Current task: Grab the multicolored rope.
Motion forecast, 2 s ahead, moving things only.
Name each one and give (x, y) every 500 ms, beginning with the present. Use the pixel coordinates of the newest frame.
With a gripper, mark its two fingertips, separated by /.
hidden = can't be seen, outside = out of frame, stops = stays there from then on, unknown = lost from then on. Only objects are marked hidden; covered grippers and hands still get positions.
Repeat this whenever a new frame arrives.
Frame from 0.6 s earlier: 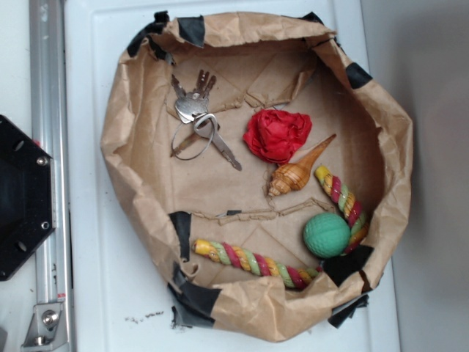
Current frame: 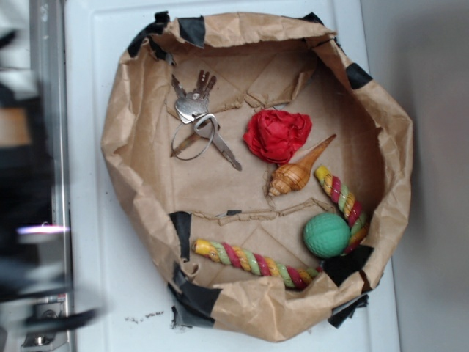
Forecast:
robot's right gripper: (23, 138)/(31, 256) (248, 141)/(261, 228) (250, 165)/(251, 238) (250, 235)/(242, 305) (250, 248)/(243, 306)

